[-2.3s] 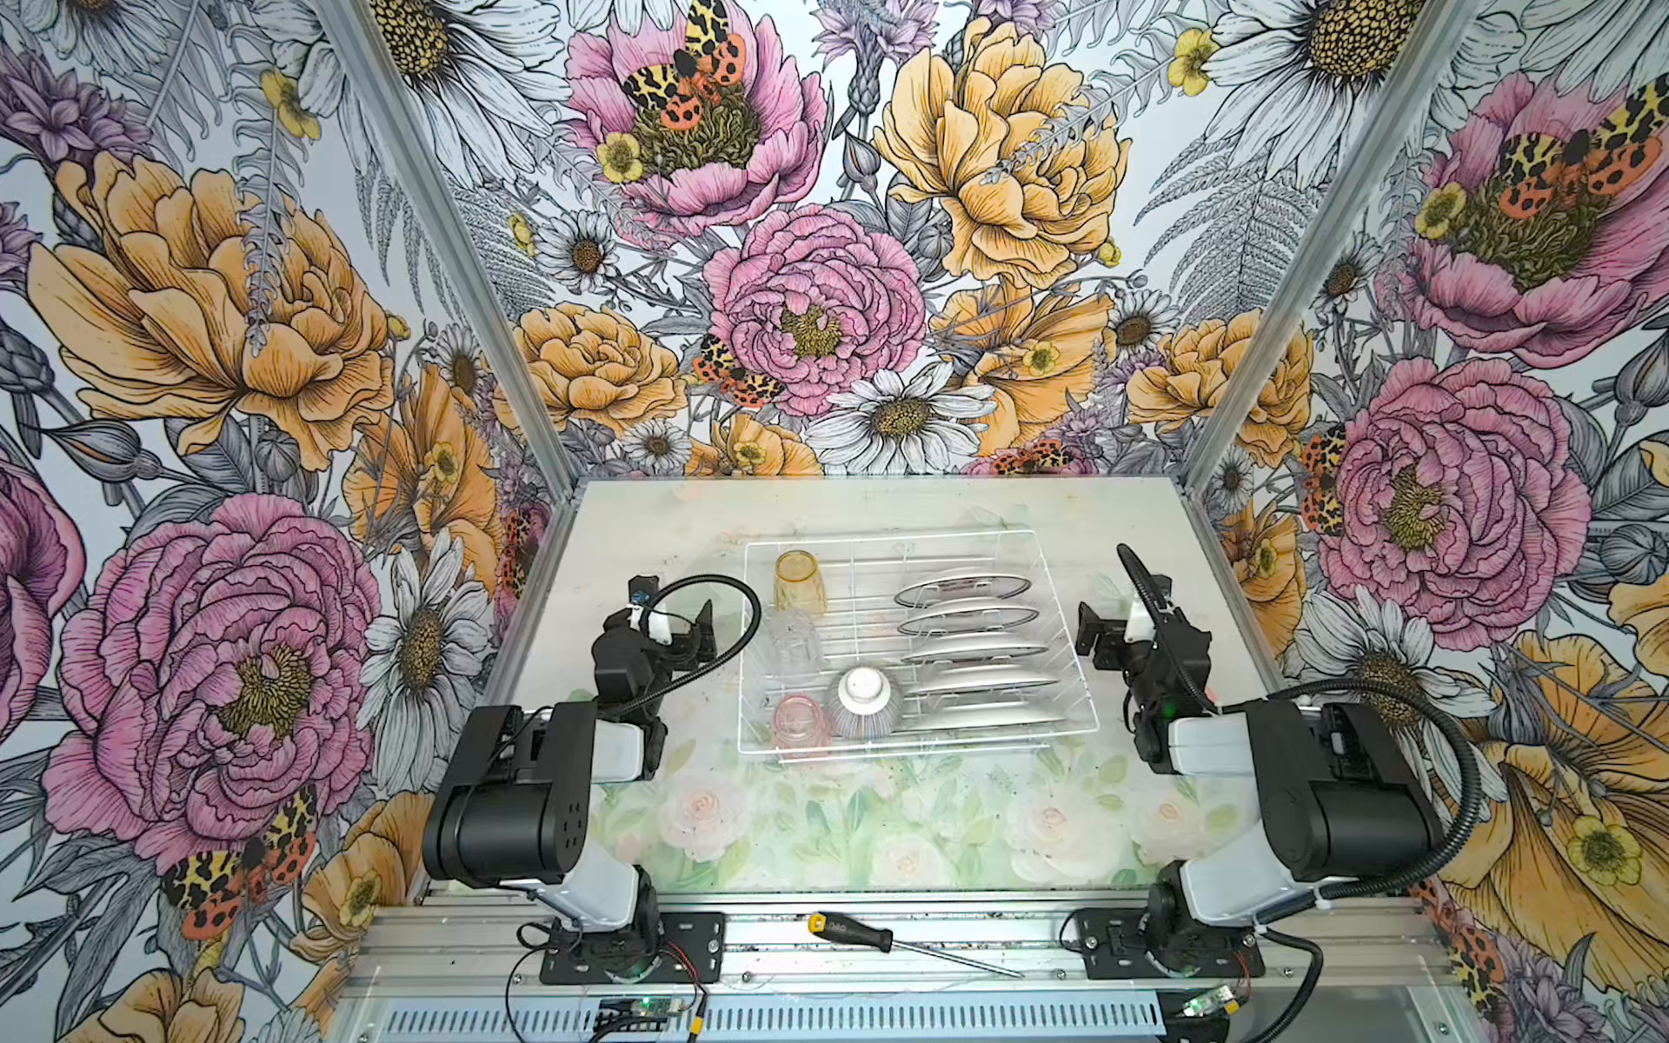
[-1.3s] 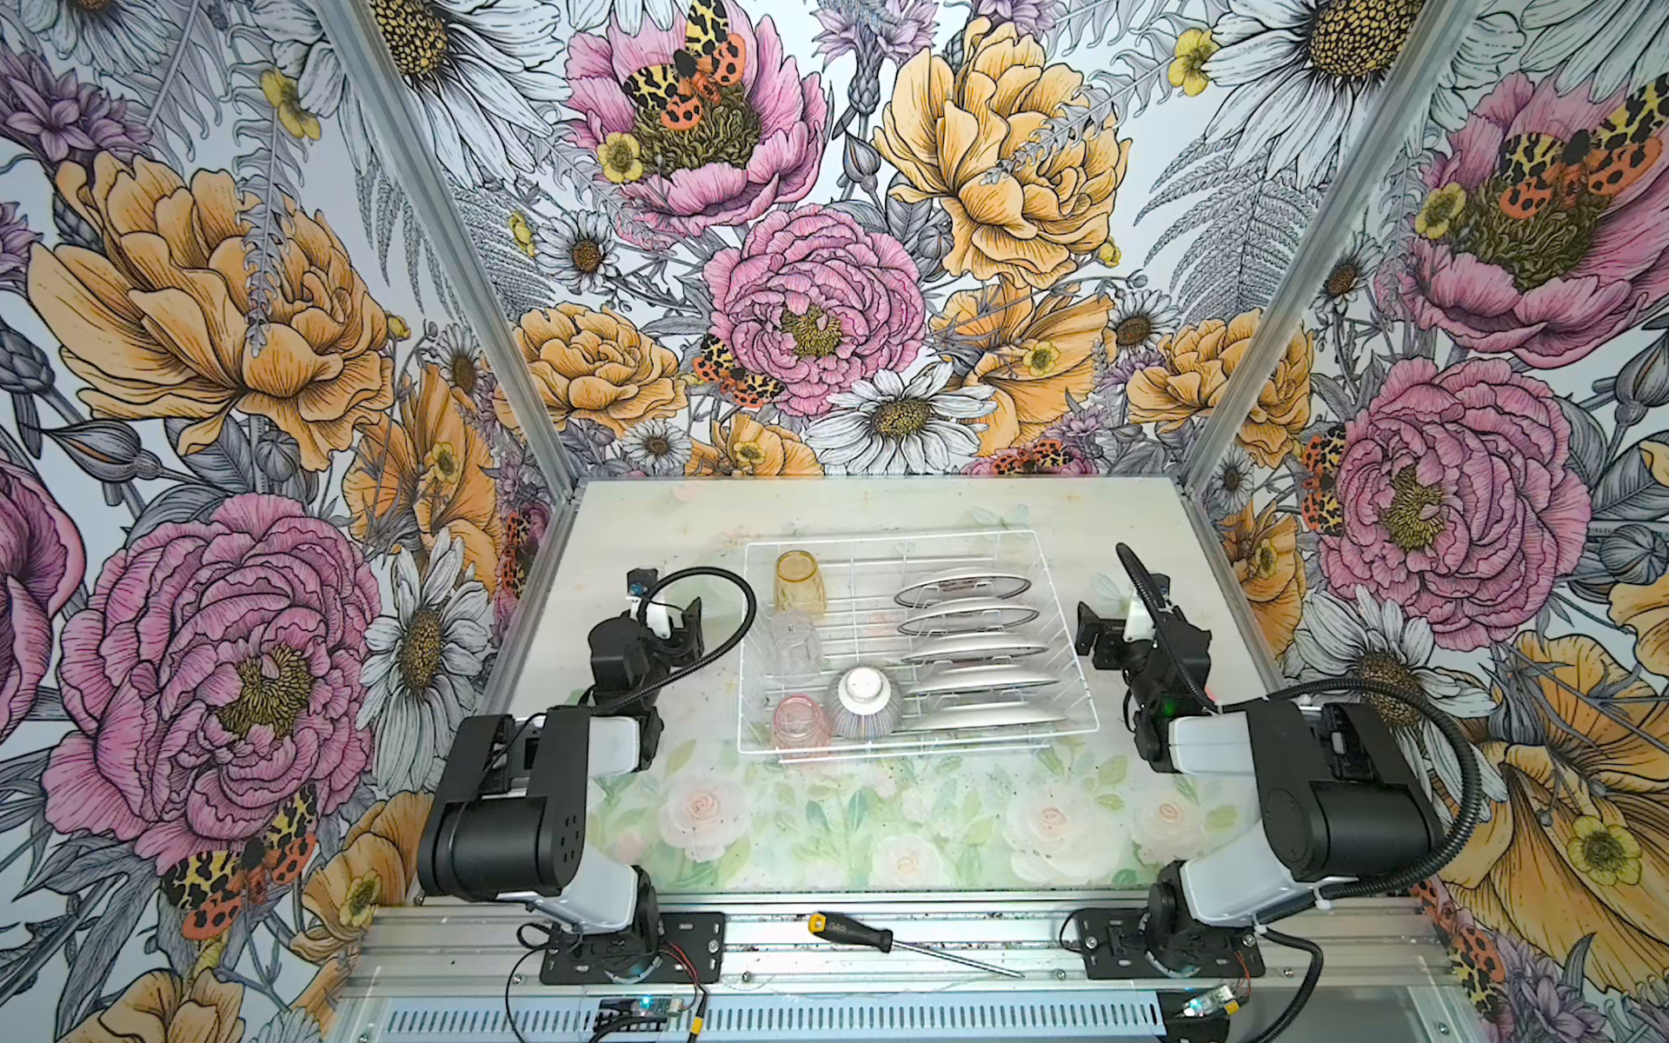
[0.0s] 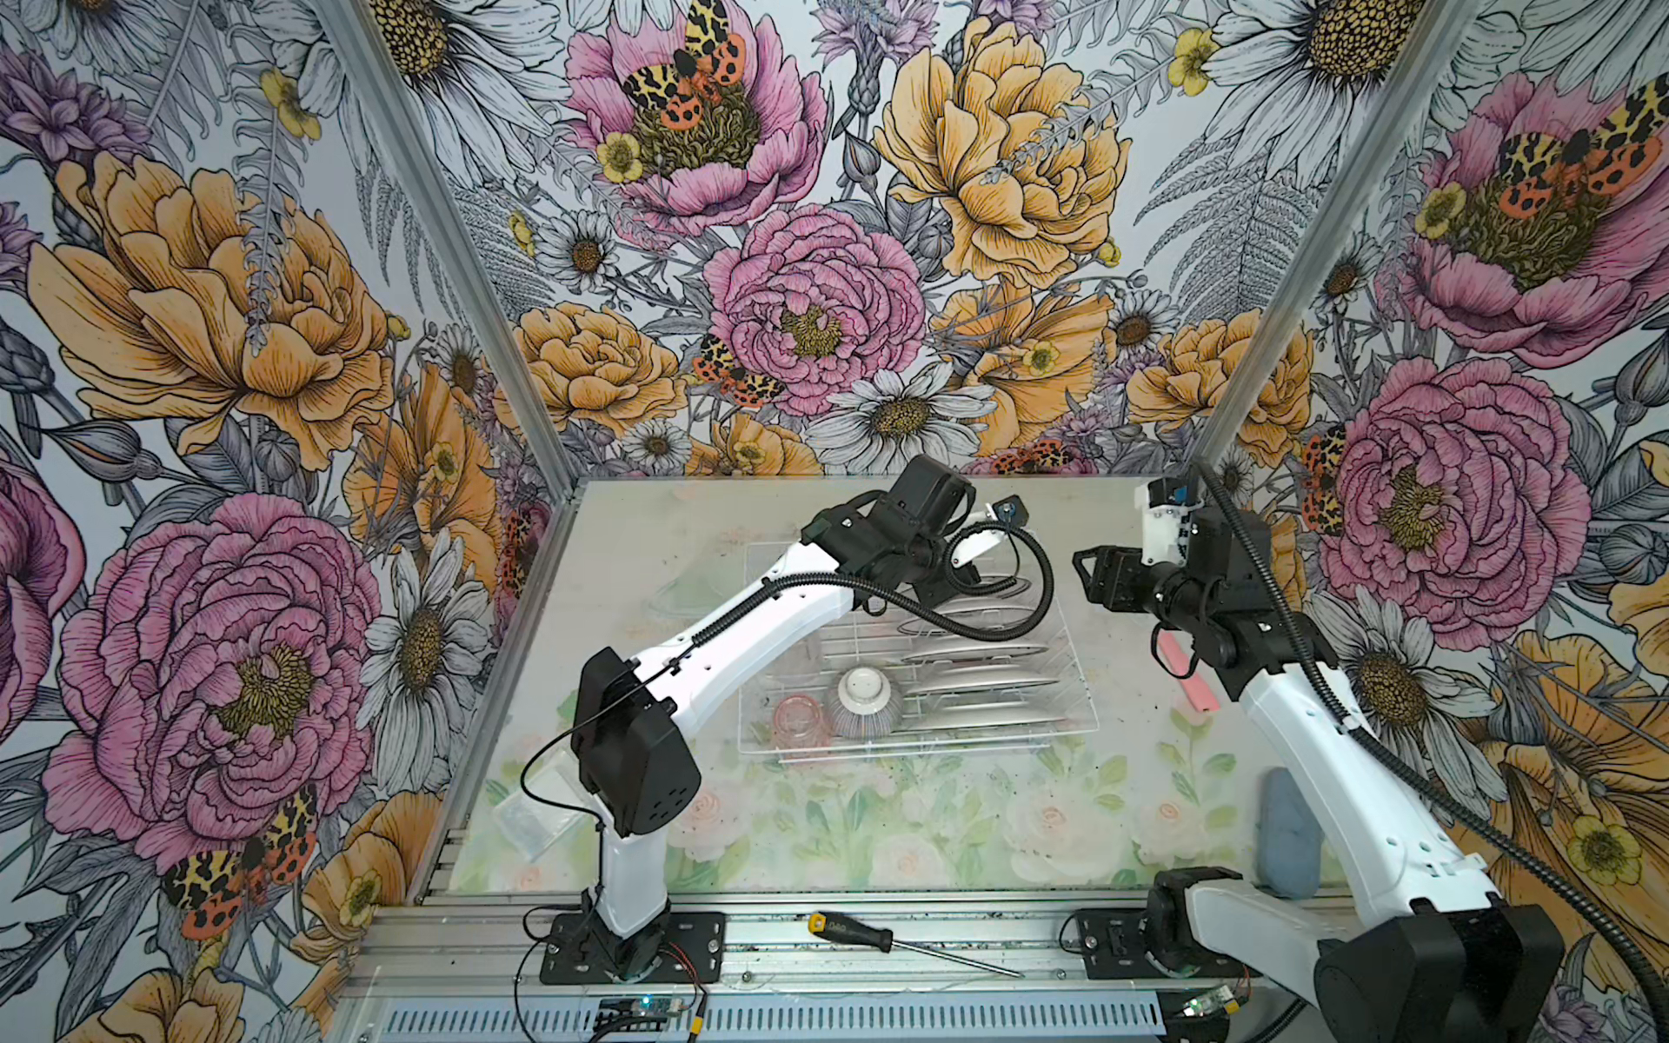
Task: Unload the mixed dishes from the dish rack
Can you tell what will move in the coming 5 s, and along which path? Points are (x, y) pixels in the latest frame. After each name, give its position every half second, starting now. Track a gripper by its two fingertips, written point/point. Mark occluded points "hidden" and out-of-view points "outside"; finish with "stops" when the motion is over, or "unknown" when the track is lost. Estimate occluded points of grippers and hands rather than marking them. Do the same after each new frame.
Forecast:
white plate with red characters: (962, 592) (962, 592) (962, 592) (961, 590) (960, 585) (960, 579) (960, 572) (962, 561) (966, 523) (995, 487) (1021, 490)
robot's left gripper: (958, 548)/(972, 579) (965, 552)/(975, 584) (955, 548)/(966, 582) (955, 563)/(965, 593) (951, 560)/(958, 579) (952, 549)/(954, 555) (948, 546)/(949, 550) (947, 539)/(948, 543) (946, 493)/(948, 496) (933, 456)/(935, 458) (963, 476)/(966, 477)
robot's right gripper: (1077, 557)/(1121, 560) (1078, 557)/(1123, 560) (1083, 556)/(1131, 559) (1085, 559)/(1134, 562) (1088, 559)/(1137, 562) (1088, 559)/(1137, 562) (1086, 563)/(1135, 566) (1087, 566)/(1136, 569) (1087, 568)/(1136, 571) (1074, 556)/(1102, 558) (1066, 533)/(1079, 536)

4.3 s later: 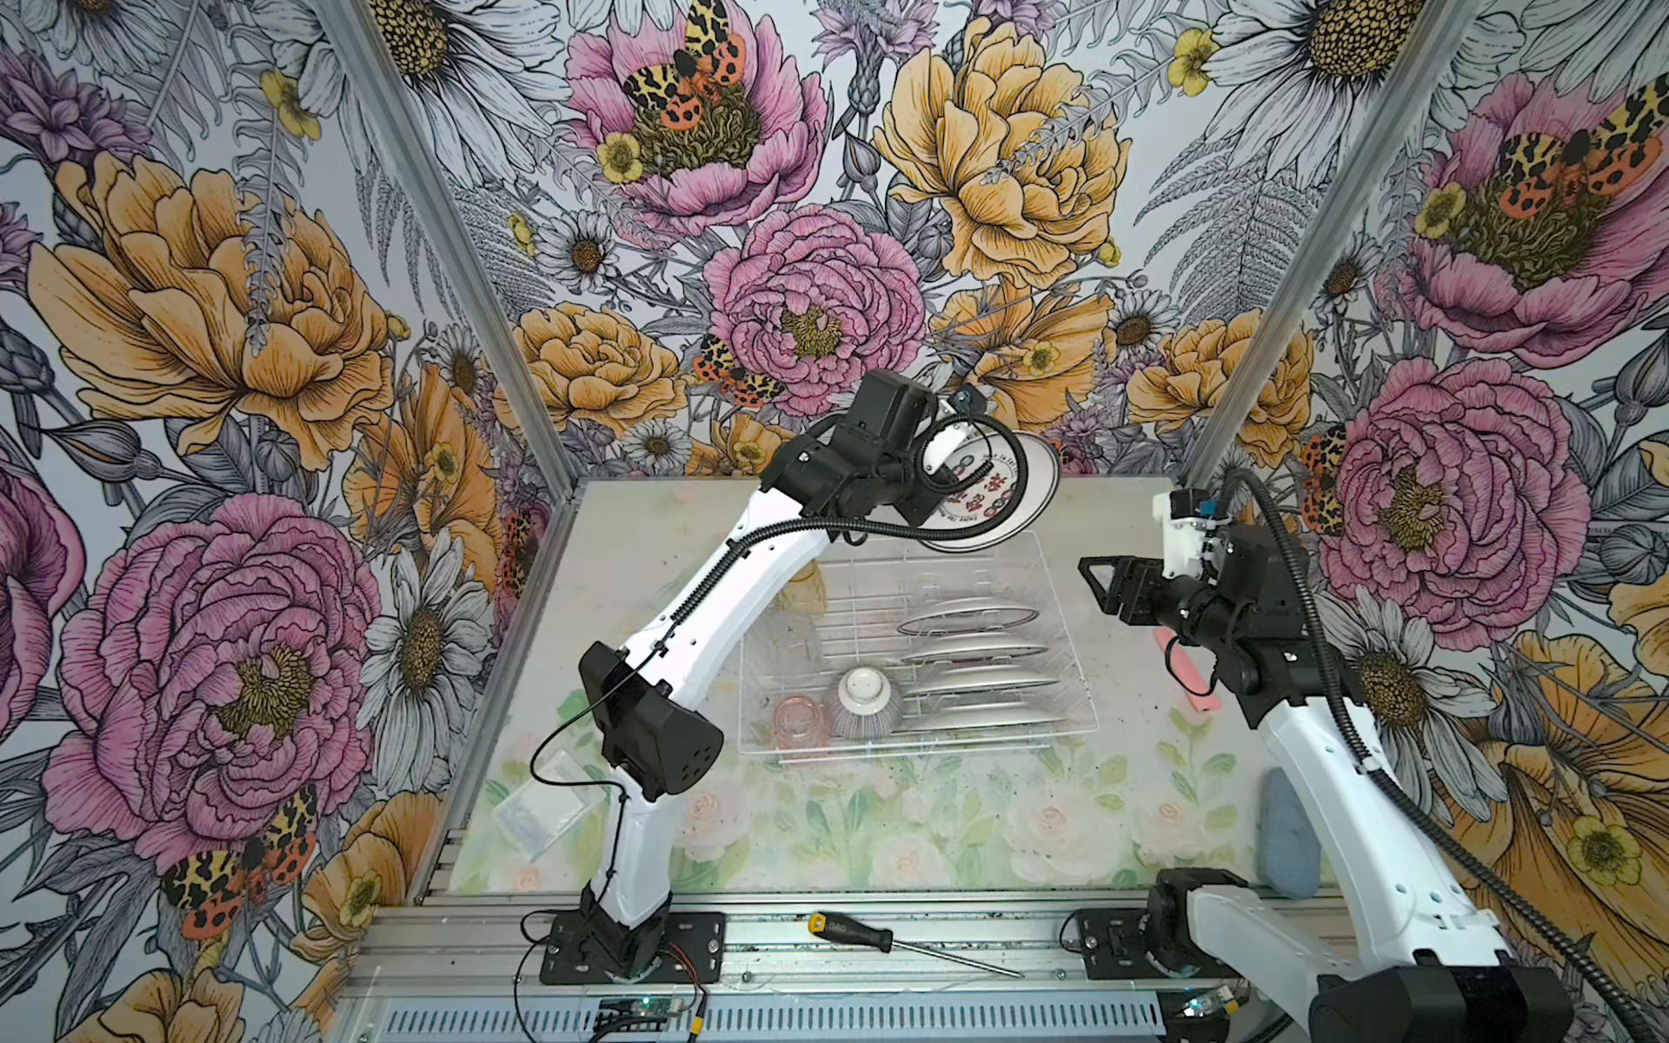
white plate with red characters: (988, 493) (1010, 483) (1041, 501) (1054, 504) (1169, 516) (1142, 585) (1113, 613) (1099, 615) stops
robot's left gripper: (938, 468)/(940, 471) (954, 469)/(957, 471) (978, 487)/(980, 488) (982, 490)/(987, 492) (940, 528)/(951, 534) (878, 506)/(895, 514) (877, 505)/(894, 513) (873, 504)/(891, 512) (873, 506)/(891, 514) (857, 520)/(875, 527) (805, 541)/(822, 544)
robot's right gripper: (1082, 562)/(1117, 565) (1063, 543)/(1080, 544) (1080, 512)/(1084, 514) (1091, 512)/(1092, 513) (1209, 541)/(1210, 544) (1181, 615)/(1183, 618) (1140, 628)/(1141, 631) (1124, 623)/(1126, 626) (1118, 632)/(1129, 649) (1125, 637)/(1146, 663) (1151, 635)/(1178, 662)

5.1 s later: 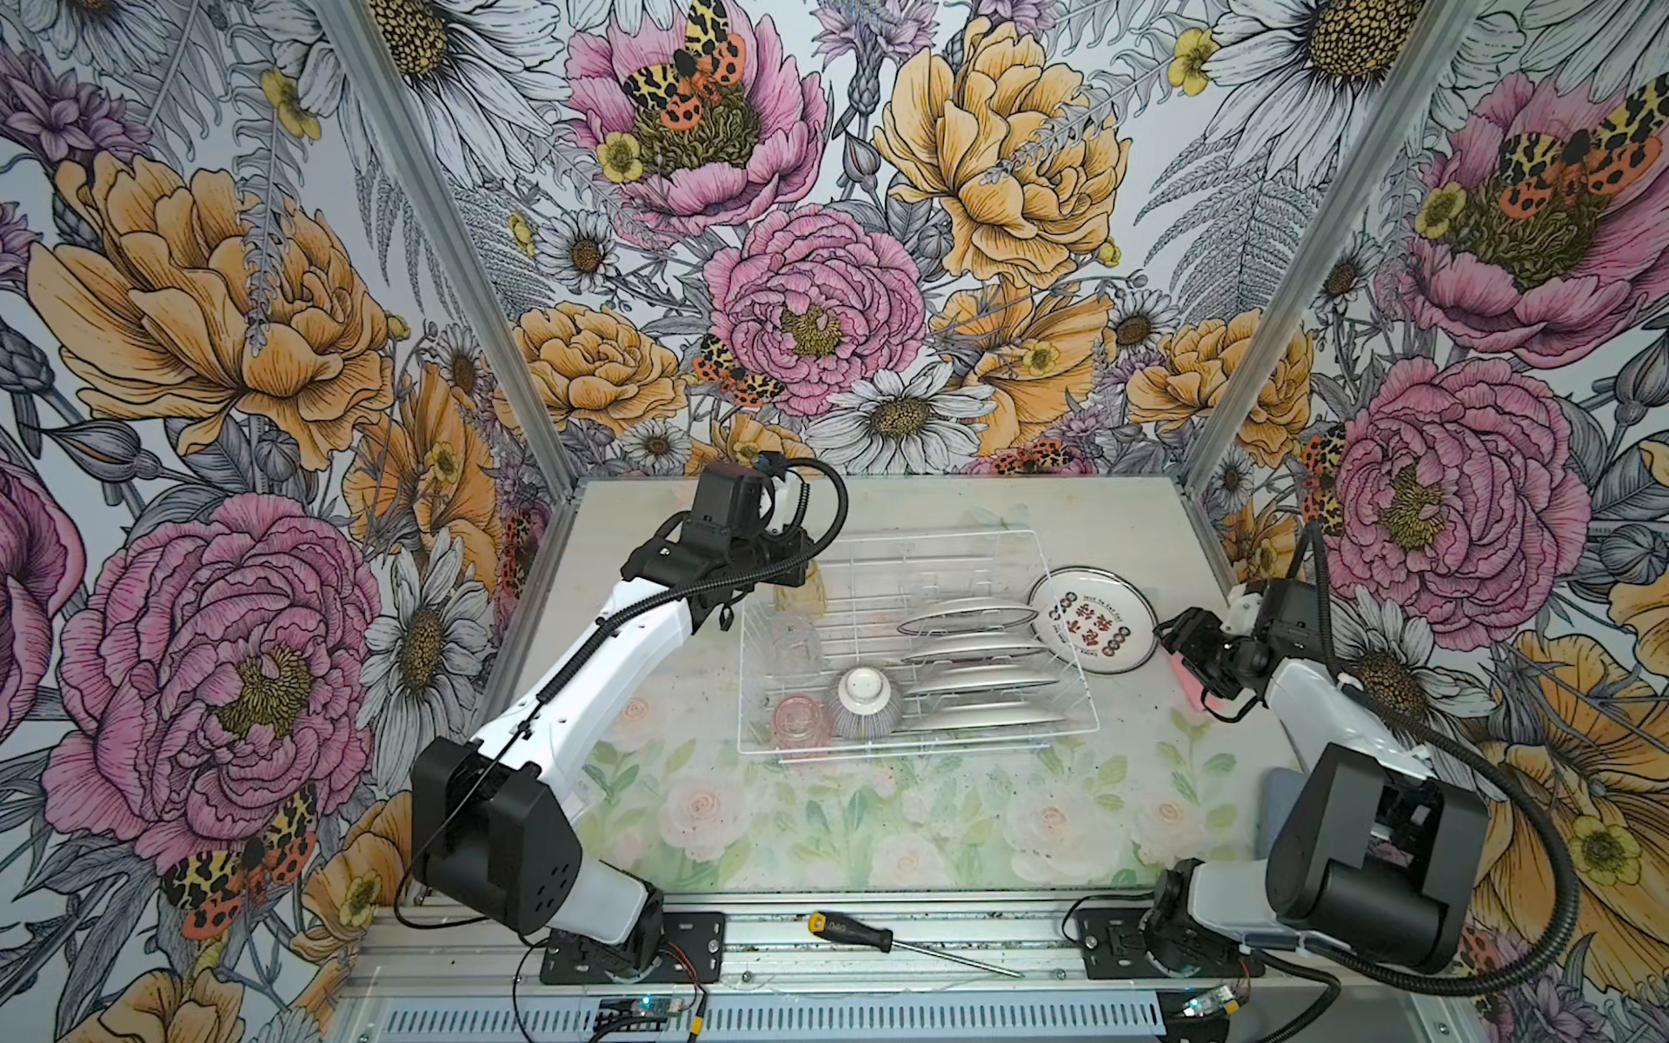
robot's left gripper: (797, 547)/(811, 549) (743, 614)/(753, 614) (735, 624)/(746, 623) (738, 622)/(748, 620) (738, 620)/(747, 619) (723, 617)/(731, 616) (719, 617)/(727, 615) (752, 586)/(768, 588) (862, 569)/(881, 587) (926, 590)/(941, 615) (937, 602)/(949, 627)
robot's right gripper: (1157, 628)/(1185, 655) (1109, 606)/(1135, 623) (1063, 618)/(1089, 633) (1043, 621)/(1062, 631) (1043, 622)/(1056, 629) (1025, 619)/(1036, 624) (1017, 617)/(1031, 623) (1027, 598)/(1052, 610) (1062, 576)/(1089, 590) (1068, 561)/(1096, 574) (1068, 563)/(1096, 576)

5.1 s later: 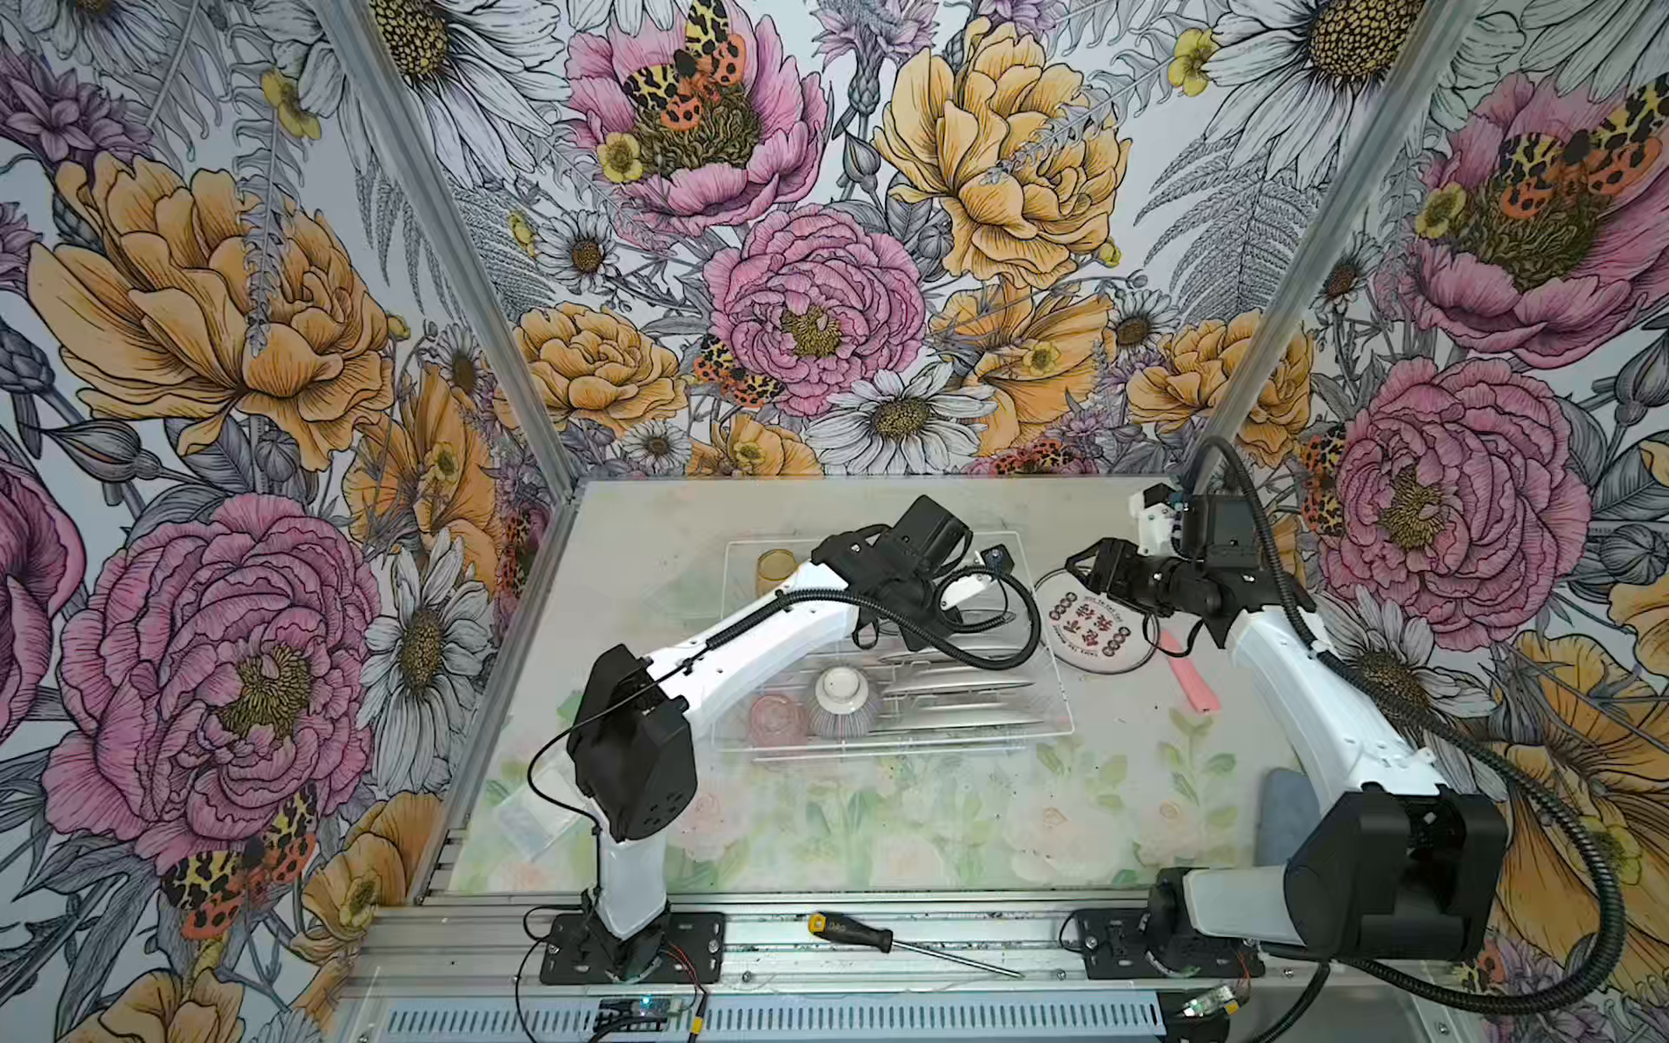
white plate with red characters: (944, 623) (944, 618) (949, 605) (952, 608) (955, 607) (958, 580) (964, 517) (974, 495) (992, 492) stops
robot's left gripper: (939, 601)/(950, 626) (938, 593)/(944, 610) (931, 576)/(935, 588) (932, 572)/(934, 578) (932, 576)/(933, 579) (932, 542)/(933, 545) (904, 488)/(908, 491) (908, 483)/(911, 484) (926, 493)/(929, 494) (936, 491)/(939, 491) (938, 494)/(949, 496)
robot's right gripper: (1068, 563)/(1096, 576) (1068, 567)/(1096, 580) (1067, 573)/(1094, 586) (1066, 574)/(1094, 586) (1066, 574)/(1094, 586) (1065, 577)/(1092, 589) (1062, 567)/(1086, 577) (1046, 545)/(1059, 551) (1050, 514)/(1053, 518) stops

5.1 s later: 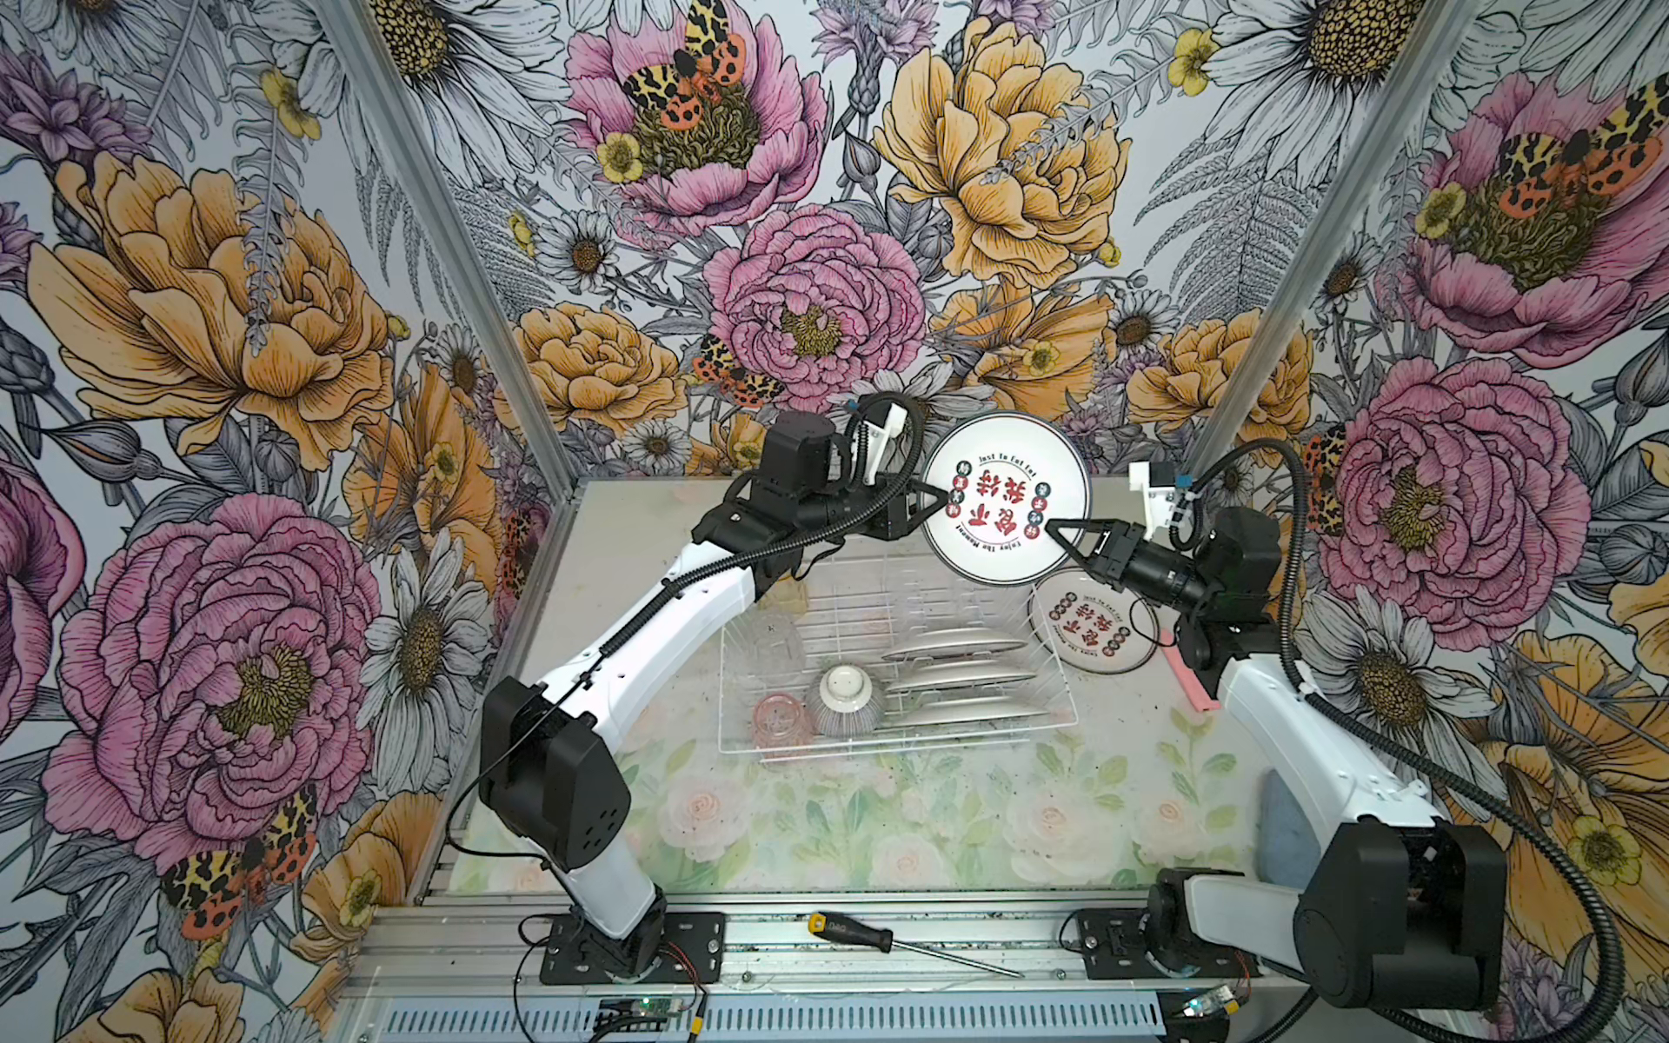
white plate with red characters: (1004, 498) (1103, 501) (1121, 579) (1107, 604) (1104, 613) (1102, 619) stops
robot's left gripper: (935, 498)/(947, 500) (861, 522)/(877, 524) (835, 529)/(854, 532) (835, 521)/(854, 524) (836, 519)/(855, 522) (834, 518)/(853, 521) (830, 518)/(849, 520) (829, 521)/(847, 524) (876, 556)/(895, 566) (910, 613)/(931, 639) (926, 625)/(942, 654)
robot's right gripper: (1052, 523)/(1052, 524) (1159, 529)/(1160, 531) (1153, 612)/(1154, 614) (1142, 631)/(1143, 633) (1135, 639)/(1136, 642) (1129, 636)/(1139, 653) (1131, 649)/(1145, 668) (1128, 637)/(1152, 659) (1142, 626)/(1170, 648) (1128, 583)/(1159, 599) (1118, 583)/(1150, 599)

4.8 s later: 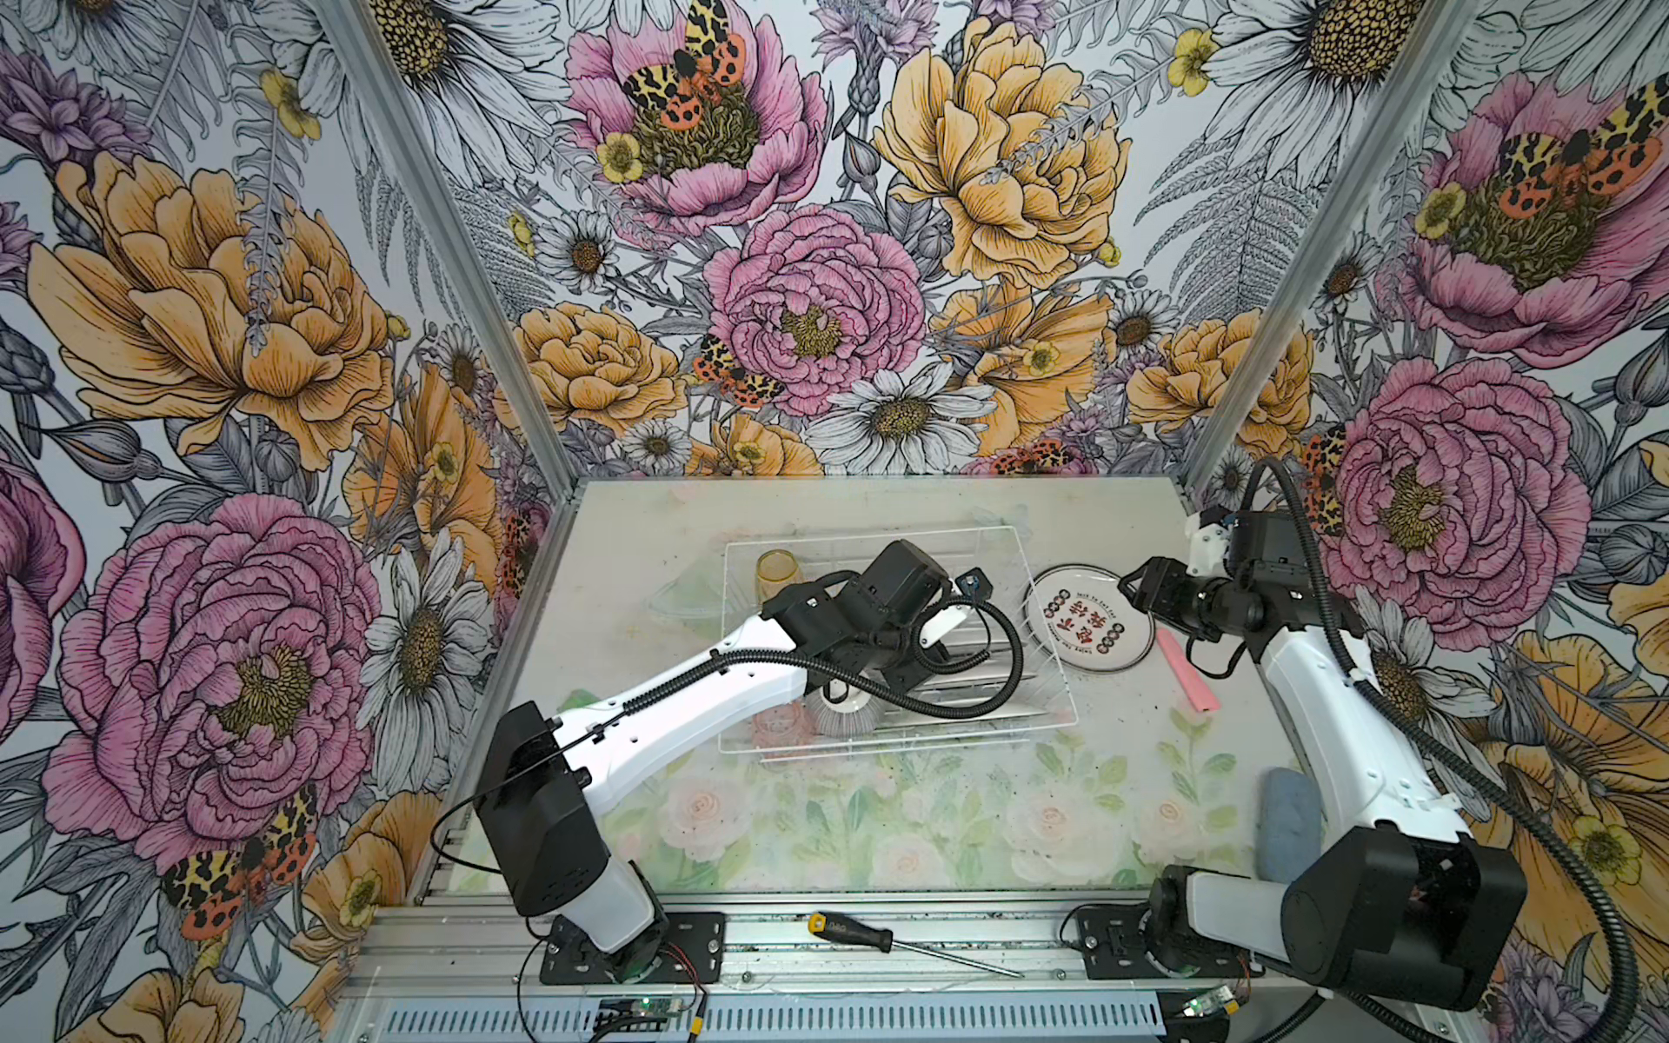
white plate with orange sunburst: (955, 649) (955, 649) (955, 649) (955, 645) (957, 639) (957, 639) (957, 638) (957, 616) (955, 540) (981, 522) (1012, 514)
robot's left gripper: (921, 630)/(939, 658) (933, 626)/(947, 655) (942, 627)/(952, 652) (942, 619)/(947, 635) (942, 597)/(948, 611) (943, 602)/(944, 605) (943, 603)/(944, 605) (941, 578)/(942, 580) (910, 522)/(912, 524) (917, 495)/(919, 496) (942, 501)/(944, 501)
robot's right gripper: (1120, 584)/(1152, 600) (1118, 584)/(1150, 600) (1118, 584)/(1150, 600) (1118, 584)/(1150, 600) (1118, 584)/(1150, 599) (1117, 586)/(1150, 601) (1117, 586)/(1150, 601) (1117, 586)/(1149, 601) (1107, 575)/(1135, 587) (1070, 553)/(1090, 558) (1061, 534)/(1074, 536)

